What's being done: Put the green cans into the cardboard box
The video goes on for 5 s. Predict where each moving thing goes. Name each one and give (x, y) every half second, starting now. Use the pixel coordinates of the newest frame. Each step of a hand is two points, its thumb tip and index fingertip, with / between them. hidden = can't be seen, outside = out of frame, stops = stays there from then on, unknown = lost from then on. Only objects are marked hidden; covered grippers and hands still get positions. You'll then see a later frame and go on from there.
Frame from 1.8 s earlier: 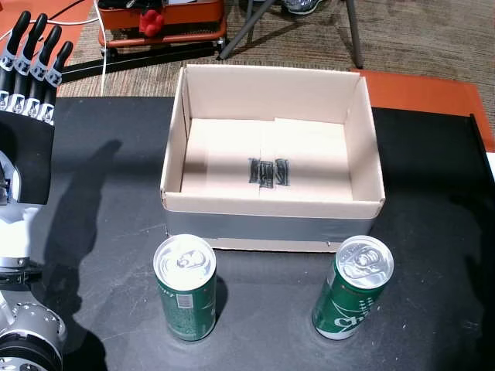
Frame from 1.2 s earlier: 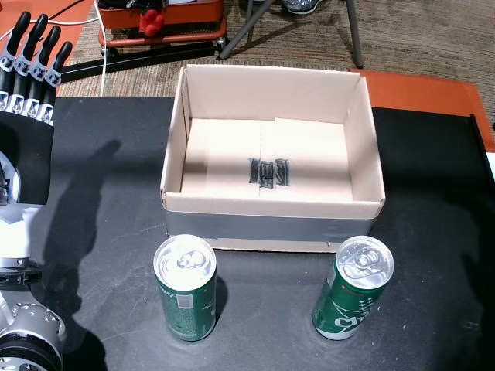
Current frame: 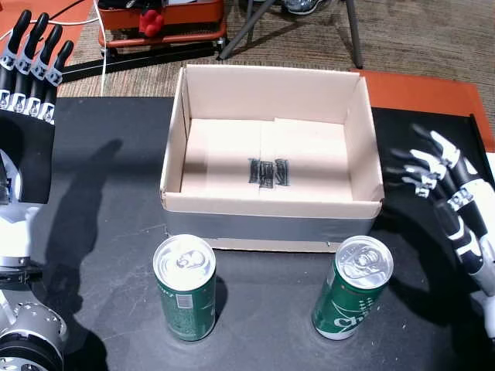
green soda can: (352, 289) (352, 289) (352, 289) (352, 289) (352, 289) (352, 289) (352, 289) (351, 287) (352, 280) (344, 281) (336, 276)
left robot hand: (0, 130)/(26, 12) (0, 130)/(27, 12) (0, 130)/(28, 12) (0, 129)/(30, 12) (0, 129)/(32, 12) (0, 128)/(33, 12) (0, 128)/(31, 12) (0, 128)/(32, 12) (0, 130)/(29, 14) (0, 130)/(22, 14) (0, 131)/(14, 14)
right robot hand: (440, 205)/(414, 127) (421, 222)/(396, 145) (390, 244)/(369, 165) (368, 257)/(350, 176) (349, 267)/(333, 186) (340, 274)/(325, 193) (326, 289)/(320, 197) (321, 290)/(315, 206) (310, 292)/(302, 238) (297, 302)/(289, 249) (286, 299)/(281, 245)

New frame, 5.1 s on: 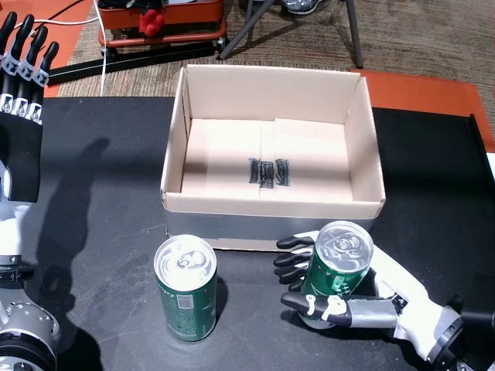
green soda can: (335, 275) (334, 273) (334, 263) (334, 258) (341, 232) (353, 190) (364, 147) (366, 57) (336, 18) (323, 68) (307, 85)
left robot hand: (0, 131)/(12, 14) (0, 131)/(7, 13) (0, 131)/(5, 13) (0, 131)/(4, 13) (0, 130)/(7, 12) (0, 127)/(12, 9) (0, 125)/(17, 7) (0, 123)/(20, 6) (0, 121)/(24, 5) stops
right robot hand: (284, 298)/(279, 244) (282, 293)/(279, 244) (291, 269)/(299, 240) (294, 259)/(308, 238) (298, 237)/(309, 218) (304, 199)/(309, 186) (311, 162)/(309, 153) (313, 66)/(314, 51) (294, 31)/(301, 12) (313, 96)/(308, 48) (306, 118)/(298, 57)

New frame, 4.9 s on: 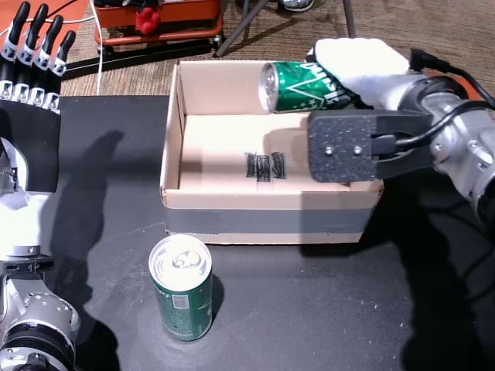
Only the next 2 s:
green soda can: (317, 87) (268, 80) (278, 97) (258, 121) (246, 134)
right robot hand: (313, 119)/(308, 59) (277, 113)/(261, 51) (280, 130)/(266, 68) (270, 160)/(266, 84) (265, 178)/(266, 94)

